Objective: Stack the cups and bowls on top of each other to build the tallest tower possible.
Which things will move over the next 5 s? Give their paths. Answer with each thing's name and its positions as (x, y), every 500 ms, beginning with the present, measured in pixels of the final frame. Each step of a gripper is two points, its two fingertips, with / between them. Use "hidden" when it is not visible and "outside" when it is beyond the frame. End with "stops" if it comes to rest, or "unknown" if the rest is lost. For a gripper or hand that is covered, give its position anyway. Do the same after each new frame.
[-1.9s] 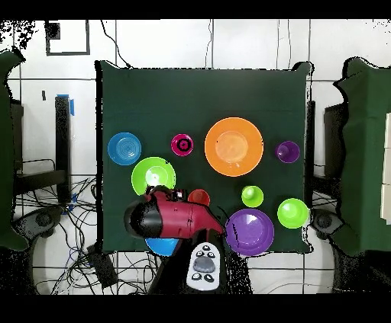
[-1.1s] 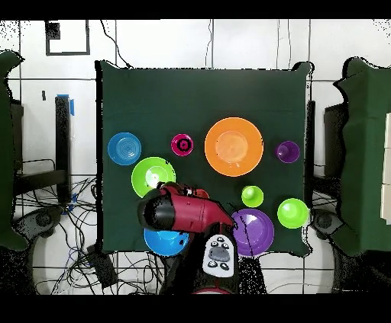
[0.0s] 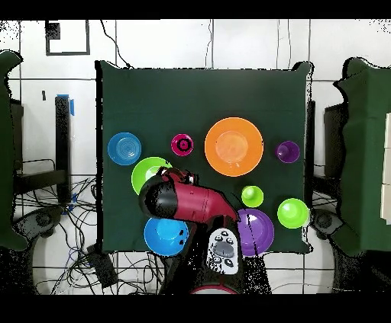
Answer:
gripper: (176, 169)/(188, 172) (172, 168)/(184, 172) (166, 172)/(177, 176) (171, 176)/(181, 180) (176, 174)/(186, 179) (180, 168)/(191, 173) (188, 166)/(198, 171) (189, 168)/(199, 173) (188, 164)/(198, 169) (188, 158)/(197, 164) (186, 158)/(196, 164)

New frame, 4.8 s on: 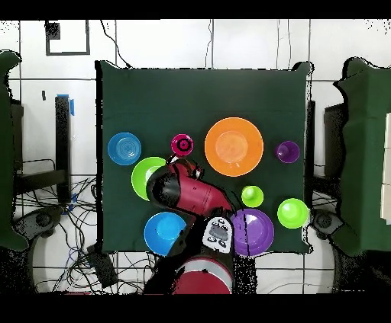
gripper: (186, 157)/(196, 163) (185, 160)/(195, 167) (184, 171)/(194, 179) (188, 177)/(197, 185) (190, 180)/(199, 188) (189, 179)/(198, 187) (192, 178)/(200, 186) (191, 179)/(199, 187) (189, 180)/(198, 188) (189, 184)/(197, 192) (190, 187)/(198, 195)

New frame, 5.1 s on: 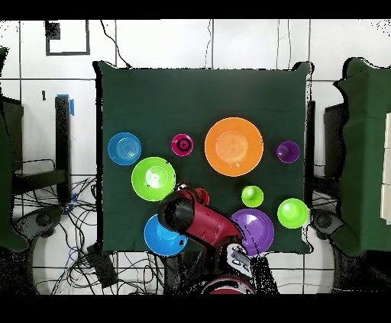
red cup: (199, 199) (199, 198) (202, 200) (200, 201) (195, 197) (191, 183) (189, 171) (186, 172) hidden hidden hidden
gripper: (189, 186)/(198, 194) (191, 189)/(200, 197) (190, 191)/(198, 199) (196, 194)/(196, 194) (191, 192)/(191, 192) (186, 183)/(186, 183) (185, 168)/(185, 168) (182, 163)/(182, 163) (184, 168)/(184, 168) (185, 165)/(185, 165) (183, 158)/(183, 158)

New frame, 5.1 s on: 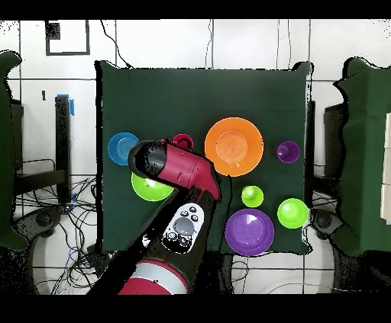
red cup: hidden hidden (184, 149) (184, 148) (184, 148) (184, 147) (183, 148) (184, 148) (185, 143) (185, 138) (187, 132)
pink cup: (182, 144) (182, 144) (183, 146) (184, 148) (184, 148) (184, 147) (183, 148) (184, 148) (185, 144) (185, 139) (187, 132)
gripper: (182, 154)/(182, 154) (181, 151)/(181, 151) (181, 152)/(181, 152) (180, 151)/(180, 151) (180, 150)/(180, 150) (178, 148)/(178, 148) (175, 147)/(175, 147) (177, 143)/(177, 143) (178, 138)/(178, 138) (179, 131)/(179, 131) (180, 124)/(180, 124)

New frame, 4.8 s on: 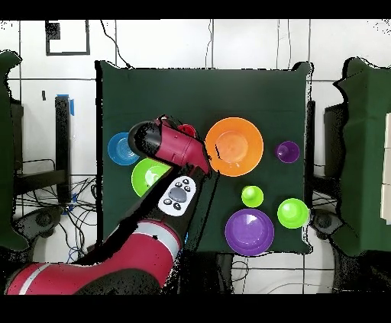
red cup: (186, 135) (189, 127) (198, 119) (201, 118) (201, 117) (201, 112) (200, 108) stops
pink cup: (186, 135) (189, 128) (198, 119) (201, 119) (201, 118) (201, 113) (200, 108) stops
gripper: (179, 127)/(179, 127) (183, 119)/(183, 119) (193, 111)/(193, 111) (196, 110)/(196, 110) (196, 110)/(196, 110) (194, 104)/(194, 104) (193, 100)/(193, 100) stops

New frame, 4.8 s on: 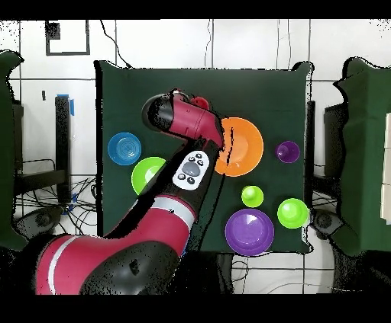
gripper: (193, 100)/(193, 100) (192, 103)/(192, 103) (191, 106)/(191, 106) (191, 106)/(191, 106) (187, 107)/(195, 115) (187, 111)/(195, 119) (187, 111)/(195, 118) (185, 110)/(193, 118) (185, 106)/(193, 114) (185, 104)/(194, 113) (187, 112)/(196, 120)

